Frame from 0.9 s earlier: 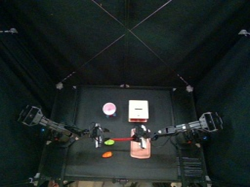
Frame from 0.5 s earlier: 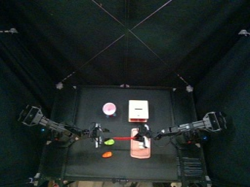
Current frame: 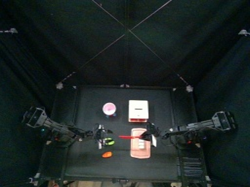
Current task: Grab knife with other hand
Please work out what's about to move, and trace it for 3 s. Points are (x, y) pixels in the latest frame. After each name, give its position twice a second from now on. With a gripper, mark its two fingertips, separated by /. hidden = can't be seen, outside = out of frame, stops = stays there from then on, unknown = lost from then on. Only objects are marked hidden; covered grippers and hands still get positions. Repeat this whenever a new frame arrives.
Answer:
robot's left gripper: (113, 131)/(114, 139) (119, 132)/(120, 140) (120, 130)/(121, 138) (119, 131)/(119, 138) (118, 131)/(118, 138) (120, 131)/(120, 139) (123, 132)/(122, 139)

